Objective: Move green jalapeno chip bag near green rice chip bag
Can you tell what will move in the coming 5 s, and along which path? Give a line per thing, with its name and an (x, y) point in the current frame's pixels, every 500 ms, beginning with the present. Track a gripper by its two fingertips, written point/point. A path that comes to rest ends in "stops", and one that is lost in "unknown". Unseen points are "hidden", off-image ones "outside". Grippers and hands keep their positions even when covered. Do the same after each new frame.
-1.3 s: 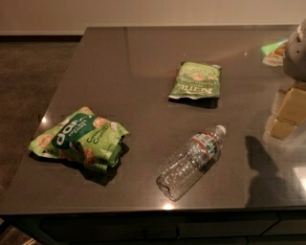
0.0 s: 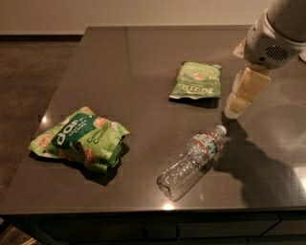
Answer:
green jalapeno chip bag: (197, 81) (197, 81) (197, 81) (197, 81) (197, 81) (197, 81) (196, 82) (193, 83) (189, 81) (183, 78) (170, 80)
robot gripper: (231, 116)/(229, 102) (212, 104)/(211, 92) (199, 96)/(199, 84) (192, 91)/(193, 80) (190, 90)/(191, 79) (188, 89)/(190, 78) (190, 87)/(191, 78) (193, 83)/(194, 80) (191, 79)/(192, 77) (188, 75)/(189, 74) (175, 76)/(175, 75)

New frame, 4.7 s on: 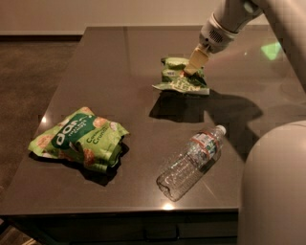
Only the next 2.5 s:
green jalapeno chip bag: (182, 77) (164, 82) (147, 87) (132, 93) (122, 103) (127, 107)
robot gripper: (187, 74)/(187, 72) (170, 77)/(169, 76) (153, 81)/(151, 79) (137, 86)/(135, 84) (126, 95)/(124, 92) (124, 97)/(121, 83)

